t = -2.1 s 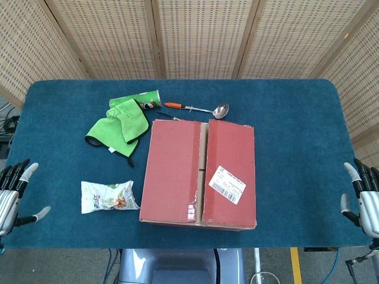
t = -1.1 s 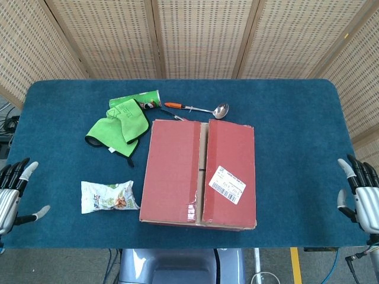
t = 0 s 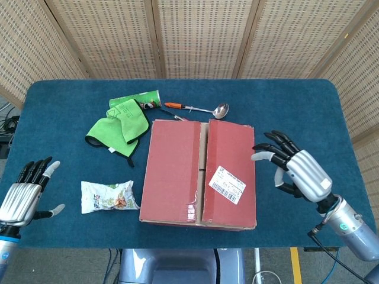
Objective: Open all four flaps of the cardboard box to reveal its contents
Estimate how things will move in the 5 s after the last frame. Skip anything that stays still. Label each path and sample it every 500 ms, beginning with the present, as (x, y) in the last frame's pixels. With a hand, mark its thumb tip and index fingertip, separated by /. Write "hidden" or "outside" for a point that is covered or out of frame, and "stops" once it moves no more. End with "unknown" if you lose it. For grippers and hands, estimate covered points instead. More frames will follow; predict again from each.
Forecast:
red cardboard box: (200, 174) (200, 174) (200, 174) (200, 174) (200, 174) (200, 174) (200, 174) (200, 174) (201, 174) (207, 173) (213, 174)
right robot hand: (279, 169)/(252, 158) (235, 179)/(208, 173) (223, 184)/(199, 179) (221, 184)/(199, 179) (224, 183)/(203, 178) (226, 182)/(207, 179) (231, 177)/(214, 175) (239, 170)/(223, 168) (259, 158)/(244, 155) (277, 149)/(263, 145) (293, 146)/(278, 143)

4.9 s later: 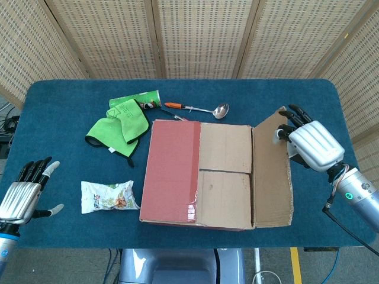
left robot hand: (63, 205)/(59, 162) (67, 206)/(66, 162) (80, 205)/(85, 159) (109, 196)/(124, 154) (144, 193)/(162, 160) (177, 194)/(194, 170) (195, 196)/(209, 179) (197, 198)/(211, 184) (194, 194)/(204, 180) (191, 189)/(201, 174) (183, 184)/(192, 168)
right robot hand: (290, 146)/(275, 143) (303, 146)/(288, 140) (316, 154)/(296, 127) (325, 168)/(310, 139) (330, 174)/(318, 144) (331, 175)/(319, 145) (333, 176)/(321, 145) (335, 176)/(324, 146) (334, 176)/(323, 146) (333, 174)/(321, 144) (331, 173)/(320, 143)

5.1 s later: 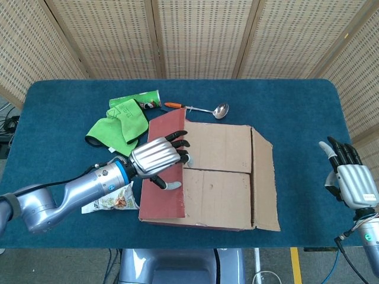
red cardboard box: (208, 174) (208, 174) (197, 173) (192, 174) stops
left robot hand: (181, 183)/(189, 166) (158, 177)/(167, 157) (122, 173)/(131, 151) (100, 172)/(107, 149) (109, 170)/(121, 138) (132, 168)/(147, 131) (155, 167)/(170, 131) (160, 169)/(178, 135) (165, 167)/(179, 134) (165, 164)/(179, 128) (164, 149)/(178, 110)
right robot hand: (331, 172)/(320, 143) (327, 171)/(316, 141) (322, 171)/(309, 141) (319, 171)/(306, 142) (321, 172)/(308, 143) (324, 173)/(312, 143) (327, 174)/(315, 144) (330, 174)/(319, 144) (335, 174)/(324, 144) (337, 174)/(327, 143) (339, 174)/(328, 143)

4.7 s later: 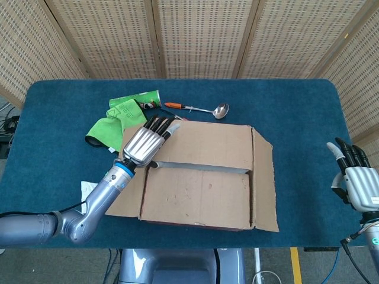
red cardboard box: (194, 175) (194, 175) (195, 171) (195, 163) (195, 165) (195, 169) stops
left robot hand: (164, 162)/(179, 125) (164, 141)/(177, 99) (168, 120)/(179, 78) (172, 106)/(180, 66) (168, 107)/(176, 71) (165, 130)/(167, 103) (167, 158)/(161, 141) (166, 175)/(159, 159) (167, 180)/(159, 164) (167, 181)/(160, 166) (165, 183)/(159, 167)
right robot hand: (338, 174)/(327, 143) (339, 174)/(329, 144) (342, 173)/(332, 143) (346, 173)/(338, 142) (346, 173)/(337, 142) (342, 173)/(331, 143) stops

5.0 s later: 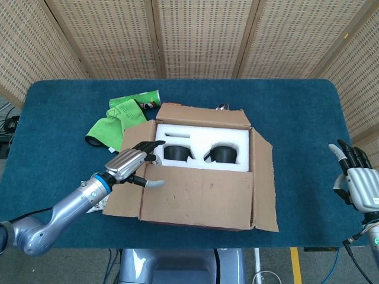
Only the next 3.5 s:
red cardboard box: (195, 170) (195, 170) (195, 170) (195, 175) (195, 180) (195, 183) stops
left robot hand: (165, 183)/(159, 167) (158, 192)/(158, 178) (148, 206)/(155, 196) (134, 228)/(147, 223) (127, 239)/(139, 233) (122, 228)/(133, 210) (97, 203)/(99, 169) (70, 195)/(62, 158)
right robot hand: (339, 175)/(329, 145) (338, 174)/(328, 145) (338, 174)/(327, 144) (338, 174)/(328, 144) (339, 174)/(329, 144) (340, 175)/(331, 145) (340, 175)/(336, 145) (341, 179)/(341, 149)

